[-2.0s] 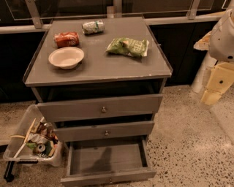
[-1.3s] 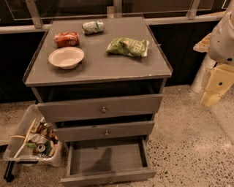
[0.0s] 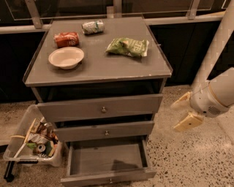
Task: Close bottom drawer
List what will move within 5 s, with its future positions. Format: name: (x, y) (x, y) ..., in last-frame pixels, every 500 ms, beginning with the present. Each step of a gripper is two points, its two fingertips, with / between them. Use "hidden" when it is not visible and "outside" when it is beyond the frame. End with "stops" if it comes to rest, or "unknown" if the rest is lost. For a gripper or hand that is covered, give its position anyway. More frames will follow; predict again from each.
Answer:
robot gripper with yellow fingers: (171, 107)/(174, 129) (169, 112)/(171, 125) (167, 117)/(169, 121) (158, 125)/(159, 128) (155, 132)/(156, 135) (154, 137)/(155, 140) (153, 138)/(154, 142) (151, 144)/(151, 147) (150, 149)/(150, 153) (149, 151)/(149, 155) (144, 157)/(145, 160)

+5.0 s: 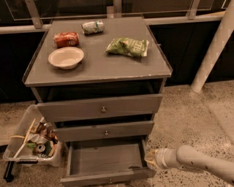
robot gripper with yellow fingers: (144, 157)/(145, 160) (141, 163)/(142, 165) (141, 167)/(142, 170) (141, 171)/(142, 174) (141, 174)/(142, 176) (135, 178)/(136, 181) (129, 182)/(129, 185) (127, 182)/(127, 184) (127, 180)/(128, 183) (127, 179)/(129, 184) (127, 177)/(130, 186)

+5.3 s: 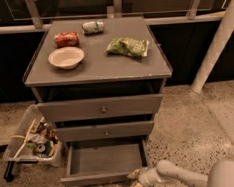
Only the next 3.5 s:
gray wooden drawer with knob: (108, 160) (108, 154) (108, 152) (108, 150) (107, 146) (107, 143) stops
robot gripper with yellow fingers: (127, 176)/(130, 186) (127, 169)/(127, 184) (128, 165)/(128, 170) (130, 161)/(130, 164) (129, 157)/(129, 160) stops

